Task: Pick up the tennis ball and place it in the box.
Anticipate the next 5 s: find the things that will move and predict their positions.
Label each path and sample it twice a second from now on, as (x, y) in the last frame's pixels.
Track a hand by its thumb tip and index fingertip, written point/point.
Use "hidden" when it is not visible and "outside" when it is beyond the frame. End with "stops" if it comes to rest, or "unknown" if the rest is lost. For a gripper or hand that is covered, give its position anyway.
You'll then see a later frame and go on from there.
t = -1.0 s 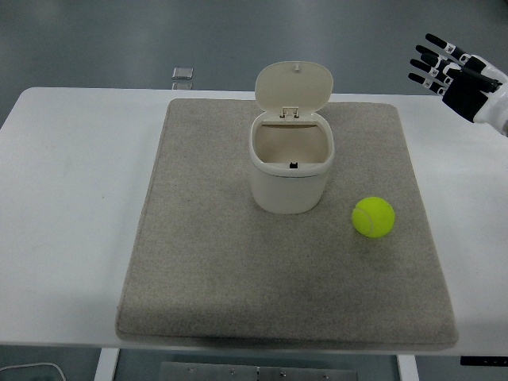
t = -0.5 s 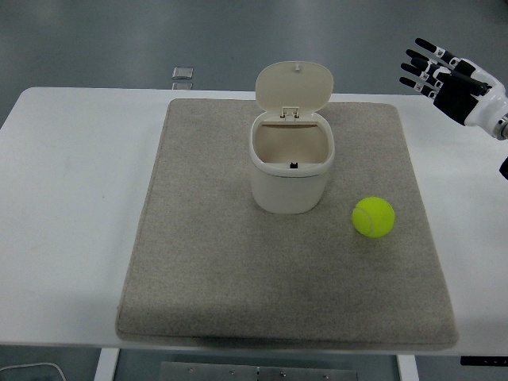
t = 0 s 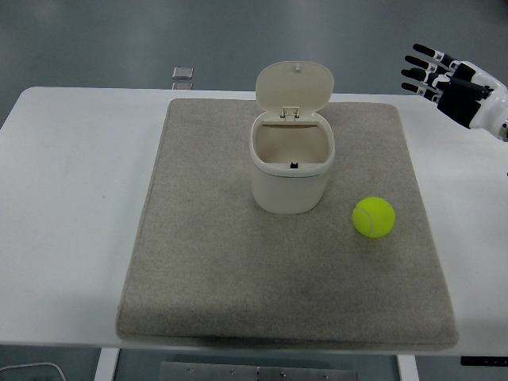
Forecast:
yellow tennis ball: (373, 217) (373, 217) (373, 217) (373, 217) (373, 217) (373, 217) (373, 217) (373, 217) (373, 217) (377, 206) (385, 155)
black and white robot hand: (412, 71)/(414, 47) (417, 81)/(420, 50) (407, 112)/(403, 68) (418, 136)/(406, 85) (423, 182)/(397, 129) (402, 234)/(371, 183) (392, 237)/(362, 187) (386, 238)/(357, 189) (382, 237)/(354, 194) (385, 225)/(360, 188) (394, 175)/(368, 133)

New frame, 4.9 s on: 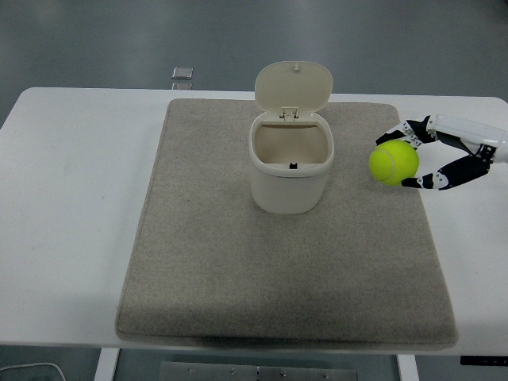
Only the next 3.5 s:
yellow tennis ball: (394, 163) (353, 125) (316, 121) (312, 127) (294, 152) (287, 158) stops
black and white robot hand: (402, 183)/(377, 142) (362, 148)/(336, 102) (322, 142)/(302, 97) (319, 148)/(298, 99) (349, 146)/(323, 84) (384, 118)/(377, 68) (406, 96)/(409, 63) (406, 92)/(402, 69)

